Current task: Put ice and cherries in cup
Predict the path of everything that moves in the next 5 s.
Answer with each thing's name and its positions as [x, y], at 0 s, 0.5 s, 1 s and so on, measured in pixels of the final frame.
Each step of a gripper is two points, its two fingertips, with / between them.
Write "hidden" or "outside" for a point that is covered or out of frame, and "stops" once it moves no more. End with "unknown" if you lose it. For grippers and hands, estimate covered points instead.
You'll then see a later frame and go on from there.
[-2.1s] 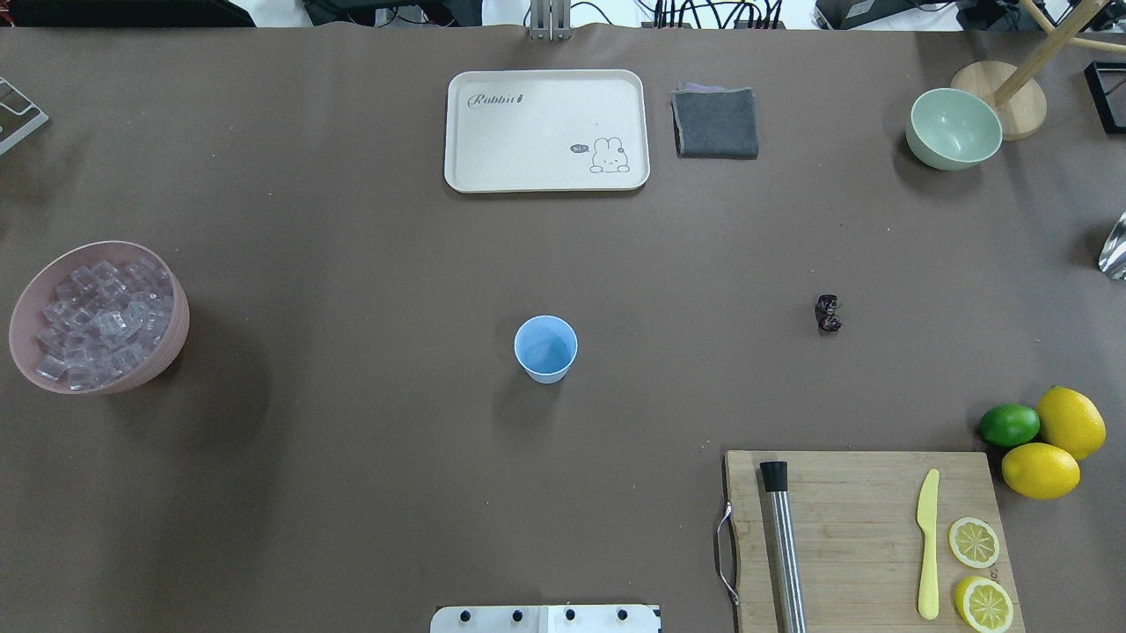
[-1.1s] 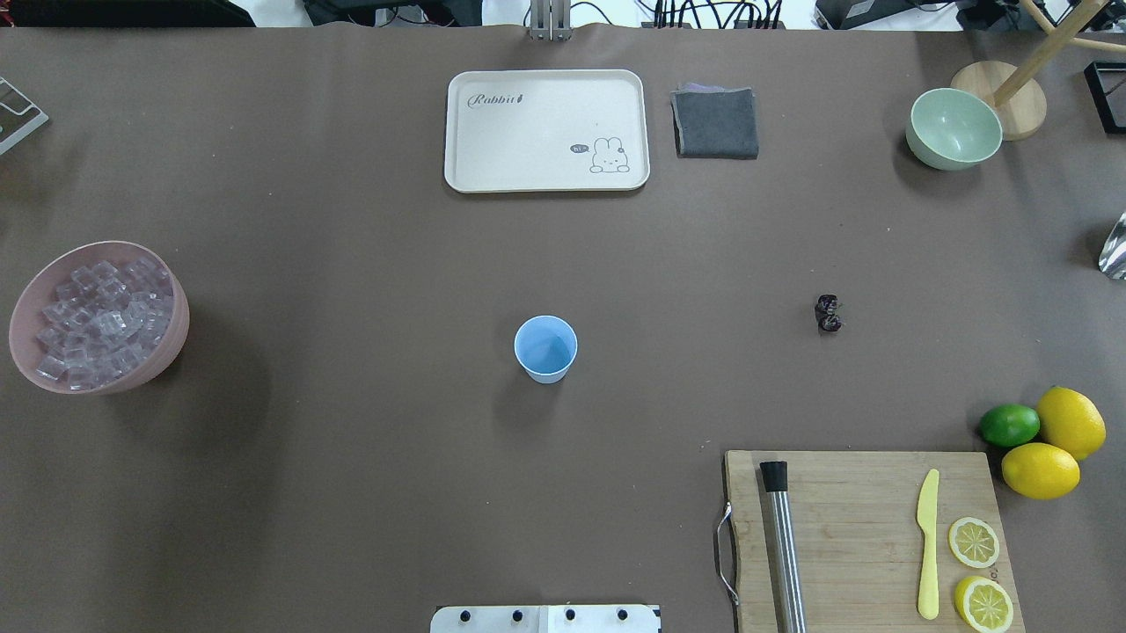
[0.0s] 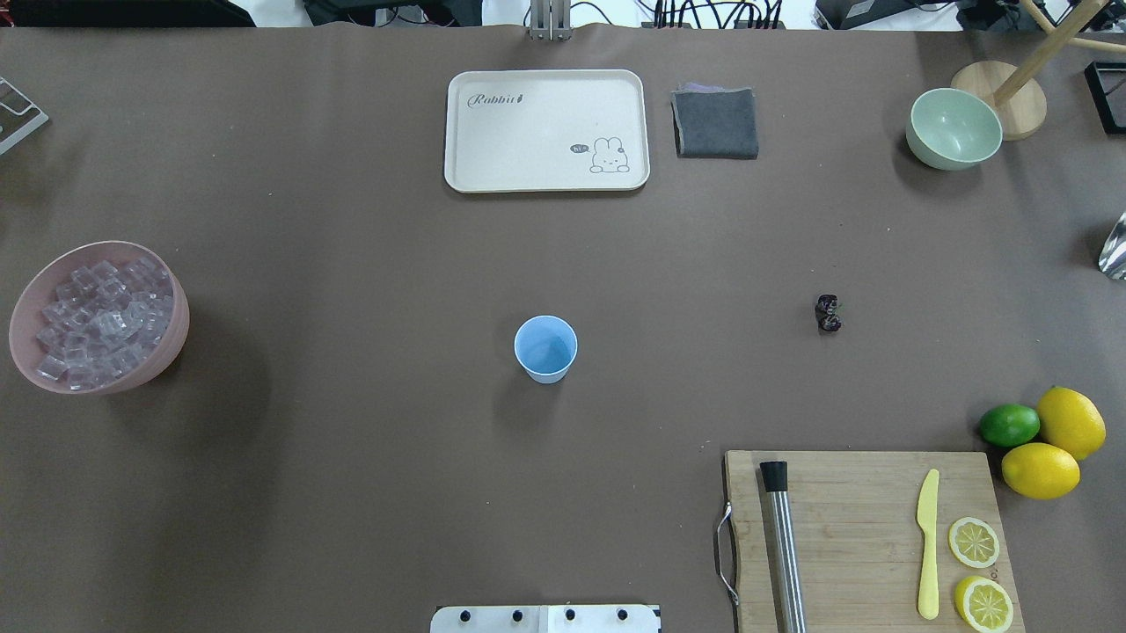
robot's left gripper: outside outside outside outside outside outside/[30, 247] [43, 270]/[101, 295] [57, 290]/[112, 314] [75, 296]/[123, 317] [85, 298]/[130, 319] [83, 305]/[128, 325]

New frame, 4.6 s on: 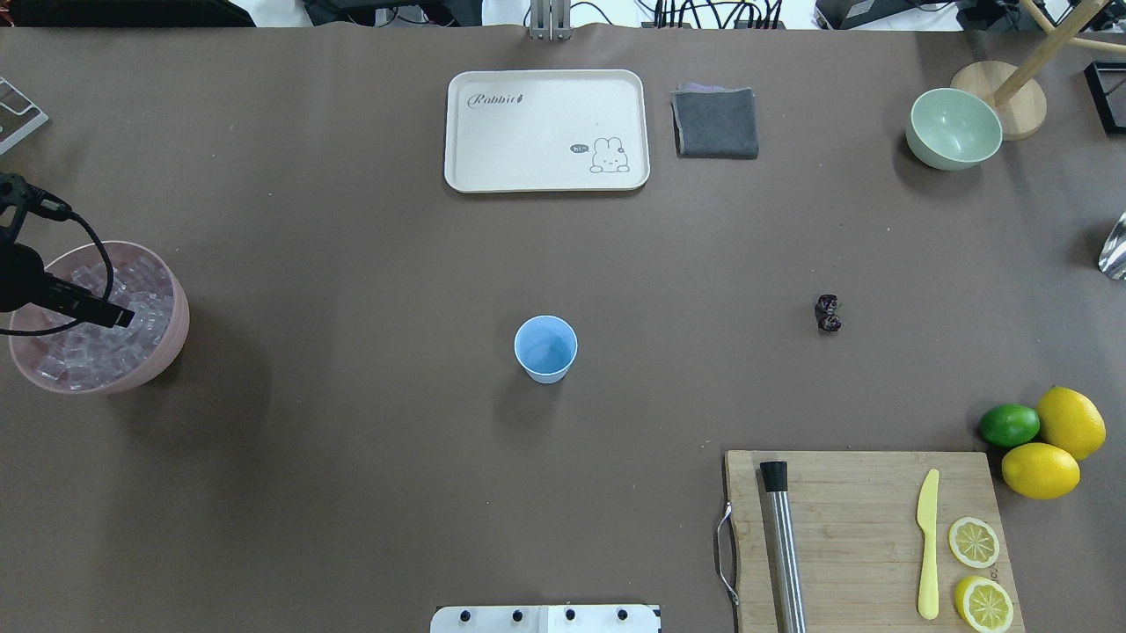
clear ice cube: [121, 348] [121, 348] [121, 348] [122, 350] [123, 351] [123, 352] [123, 352] [123, 352] [113, 335] [99, 313] [88, 289]
robot's left gripper: [85, 299]/[130, 320] [83, 306]/[128, 326] [89, 311]/[126, 328] [106, 318]/[121, 325] [111, 319]/[117, 322] [85, 307]/[126, 326] [72, 318]/[112, 336] [82, 332]/[115, 347] [92, 340]/[120, 354] [101, 337]/[117, 345] [75, 261]/[92, 269]

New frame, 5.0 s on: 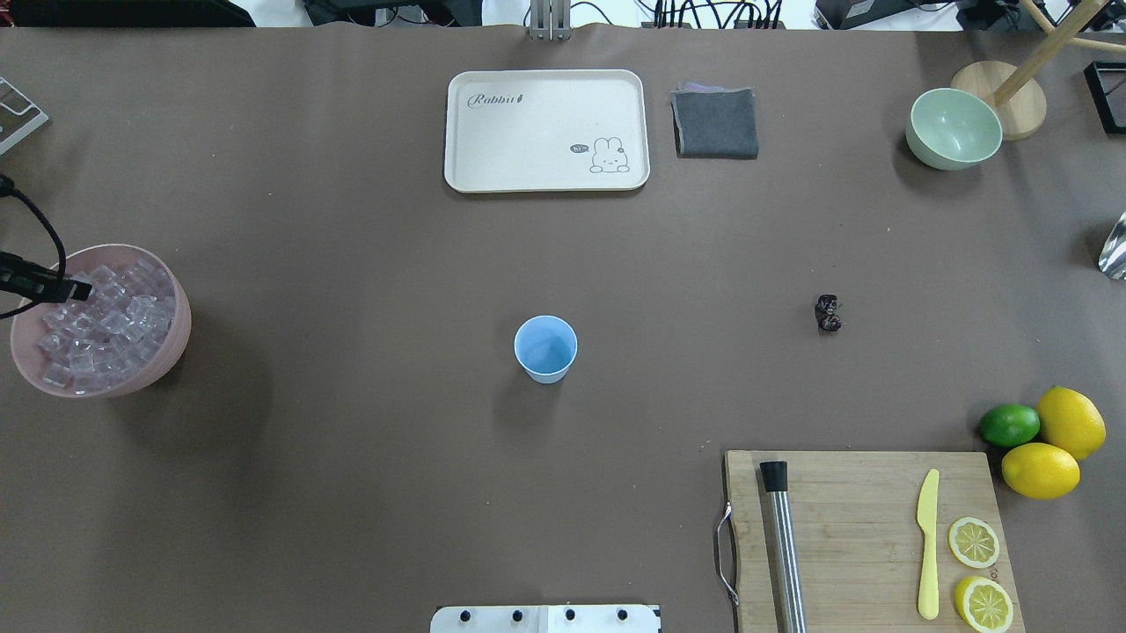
clear ice cube: [86, 292] [182, 212] [473, 230] [537, 286] [553, 327] [551, 350] stops
robot's left gripper: [74, 264]/[91, 271] [206, 176]/[223, 178] [470, 231]/[490, 230] [543, 316]/[564, 316] [535, 336]/[555, 337] [521, 342]/[566, 343] [435, 333]/[507, 325] [205, 314]/[279, 282] [77, 297]/[146, 246] [89, 325]/[146, 265] [112, 357]/[165, 298]

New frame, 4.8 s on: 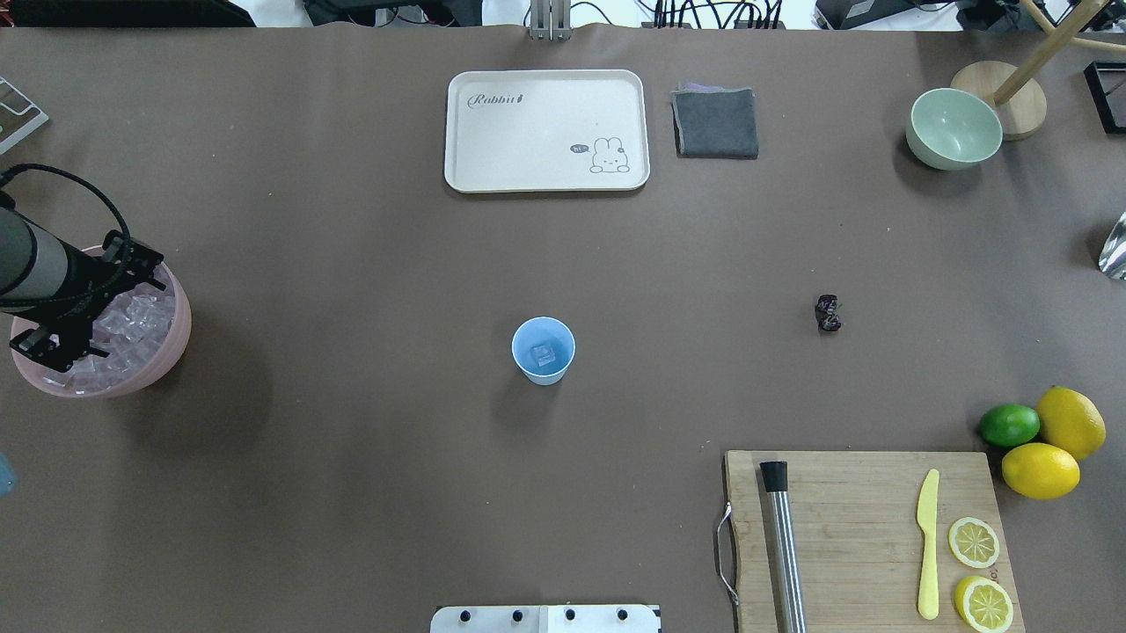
clear ice cube: [146, 339] [146, 339] [146, 339] [146, 339] [146, 340] [148, 342] [146, 345] [133, 338] [158, 278] [315, 225] [470, 282]
robot's left gripper: [104, 347]/[157, 286] [121, 365]/[171, 311] [124, 363]/[163, 324] [126, 361]/[165, 323] [132, 360]/[170, 322] [136, 363]/[171, 329] [147, 355]/[161, 341] [135, 350]/[150, 336] [113, 292]/[130, 278] [307, 218]/[324, 206] [460, 283]/[478, 272]

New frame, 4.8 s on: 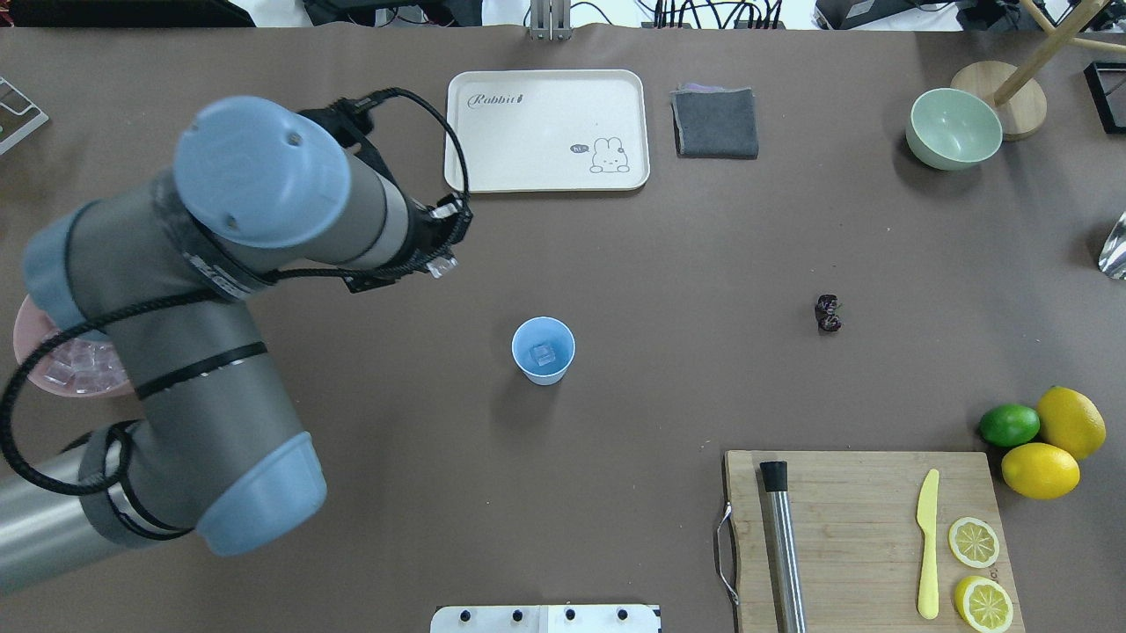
clear ice cube: [442, 264] [535, 324] hidden [544, 350] stops
robot's left gripper: [420, 258]/[438, 247] [512, 321]/[530, 313] [527, 343]/[544, 335] [488, 344]/[554, 317] [325, 296]/[404, 281] [150, 306]/[231, 300] [14, 321]/[94, 308] [49, 332]/[120, 303] [102, 359]/[169, 332] [118, 362]/[159, 348] [118, 359]/[154, 347]

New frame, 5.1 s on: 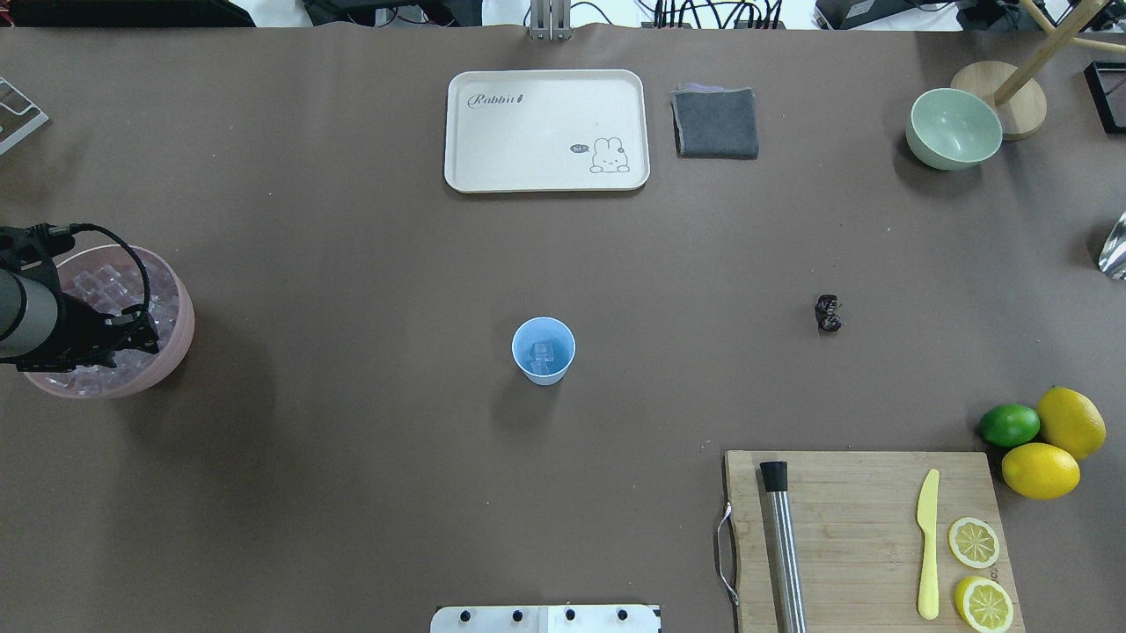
clear ice cube: [130, 360] [117, 305] [278, 245] [387, 269] [481, 315] [547, 348] stops
robot's left gripper: [116, 359]/[152, 346] [78, 306]/[115, 292] [252, 228]/[290, 215] [420, 279]/[458, 272] [505, 331]/[541, 325] [524, 353]/[560, 348] [528, 348]/[563, 343] [491, 324]/[561, 314] [357, 230]/[437, 226] [242, 116]/[332, 111] [192, 132]/[281, 126]
robot's right gripper: outside outside outside outside outside outside outside outside [1071, 228]/outside [930, 235]/[991, 223] [817, 276]/[880, 267]

